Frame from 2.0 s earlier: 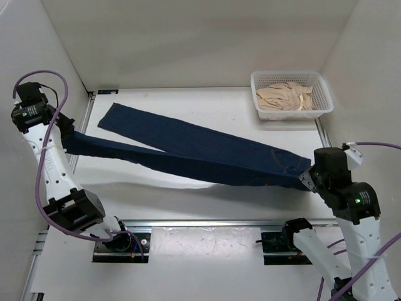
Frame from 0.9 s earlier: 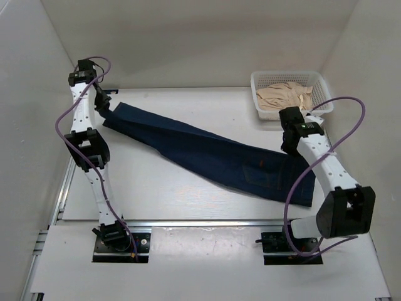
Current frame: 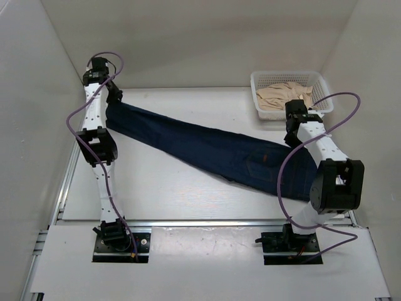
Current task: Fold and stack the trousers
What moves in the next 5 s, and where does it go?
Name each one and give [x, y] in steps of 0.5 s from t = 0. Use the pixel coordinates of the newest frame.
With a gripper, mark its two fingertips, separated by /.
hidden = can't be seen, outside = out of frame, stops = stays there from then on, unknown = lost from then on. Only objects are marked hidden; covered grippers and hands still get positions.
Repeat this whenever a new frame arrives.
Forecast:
dark blue jeans: [220, 156] [219, 154] [217, 154] [217, 154] [217, 154] [217, 154] [217, 154] [217, 154] [216, 138] [215, 149] [217, 156]
robot's left gripper: [116, 103]/[119, 100] [114, 100]/[114, 100] [116, 125]/[120, 122] [117, 124]/[122, 120] [119, 122]/[119, 122] [108, 121]/[115, 116] [109, 128]/[113, 124] [111, 126]/[111, 126] [111, 127]/[111, 127] [100, 128]/[100, 128] [95, 158]/[106, 146]
robot's right gripper: [296, 147]/[298, 149] [291, 146]/[305, 155] [281, 170]/[294, 183] [279, 170]/[293, 183] [279, 169]/[292, 183] [279, 169]/[292, 182] [282, 171]/[294, 187] [277, 180]/[286, 197] [296, 157]/[296, 158] [298, 163]/[298, 163] [298, 151]/[309, 169]

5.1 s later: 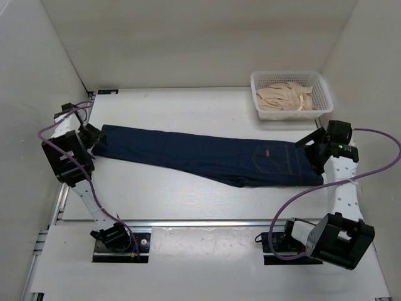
dark blue jeans: [217, 157] [218, 157] [220, 157] [226, 156] [232, 158] [234, 160] [234, 161] [234, 161] [223, 159] [184, 147] [183, 147]
robot's left gripper: [95, 158]/[106, 146] [100, 151]/[100, 151] [104, 117]/[104, 117] [170, 109]/[170, 109] [199, 126]/[200, 126] [206, 155]/[226, 154] [155, 131]/[169, 126] [154, 159]/[165, 156] [147, 147]/[147, 147] [148, 106]/[148, 106] [186, 121]/[186, 121]
robot's right gripper: [298, 148]/[310, 166] [295, 150]/[309, 167] [294, 148]/[309, 165] [293, 146]/[308, 162] [292, 145]/[307, 162] [292, 146]/[306, 162] [291, 146]/[305, 162] [288, 145]/[302, 162] stops

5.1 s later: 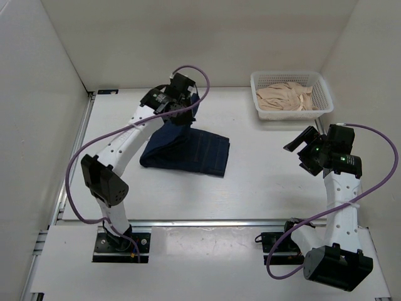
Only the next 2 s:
dark blue jeans: [185, 147] [191, 151] stops
robot's left gripper: [190, 123]/[190, 123] [204, 140]/[219, 140] [151, 146]/[151, 146] [157, 168]/[157, 168] [119, 126]/[141, 115]
robot's right gripper: [286, 147]/[300, 163] [281, 152]/[296, 167] [225, 157]/[228, 157] [226, 155]/[238, 157] [264, 125]/[287, 132]

